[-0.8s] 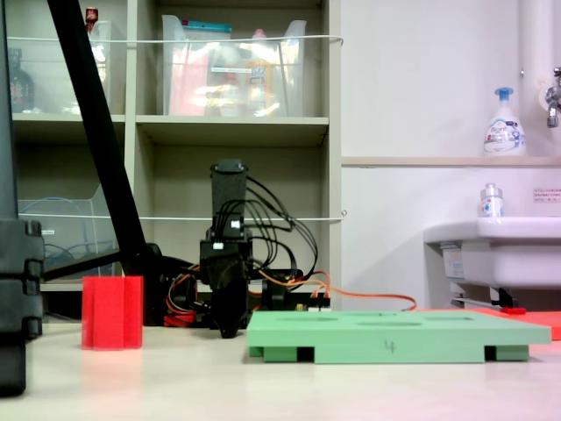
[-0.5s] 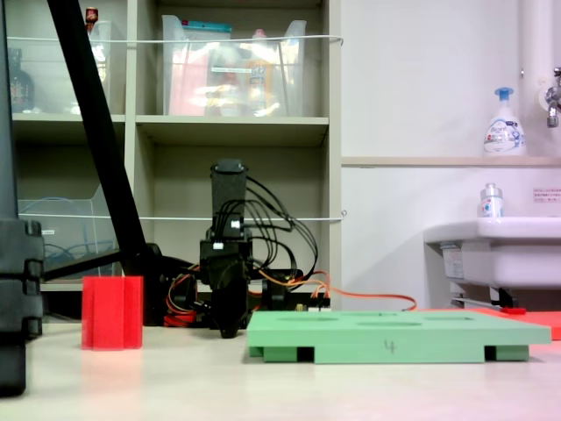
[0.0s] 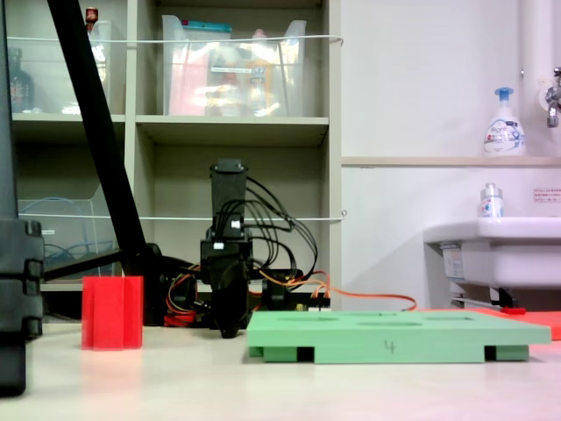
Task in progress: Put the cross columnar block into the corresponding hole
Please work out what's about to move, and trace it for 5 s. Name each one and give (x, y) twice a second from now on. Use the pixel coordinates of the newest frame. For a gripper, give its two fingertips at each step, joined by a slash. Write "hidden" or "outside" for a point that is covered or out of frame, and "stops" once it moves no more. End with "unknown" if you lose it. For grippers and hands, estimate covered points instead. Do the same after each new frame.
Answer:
red cross-shaped block: (112, 313) (112, 313) (112, 313) (112, 313) (112, 313) (112, 313) (113, 312) (115, 310) (193, 252) (294, 246) (353, 264)
gripper: (236, 376)/(244, 347) (215, 376)/(224, 349) (198, 312)/(219, 295) (193, 251)/(217, 242) (181, 257)/(196, 259) (169, 273)/(178, 280) (166, 286)/(171, 303) (165, 294)/(167, 307) (193, 247)/(219, 240) (279, 242)/(336, 241) (303, 259)/(355, 262)

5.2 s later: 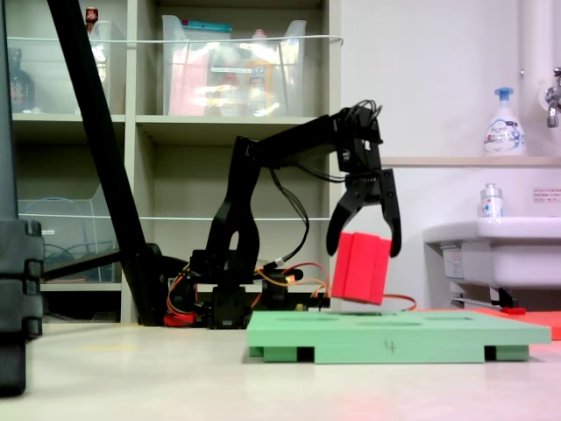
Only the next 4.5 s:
red cross-shaped block: (361, 268) (366, 275) (370, 281) (373, 288) (373, 295) (370, 305) stops
gripper: (316, 258)/(368, 260) (323, 263)/(374, 266) (326, 269)/(377, 272) (331, 279)/(381, 283) (330, 284)/(381, 288) (296, 259)/(375, 266) (261, 203)/(324, 174) (229, 300)/(248, 286) (234, 377)/(239, 346) (232, 377)/(235, 349)

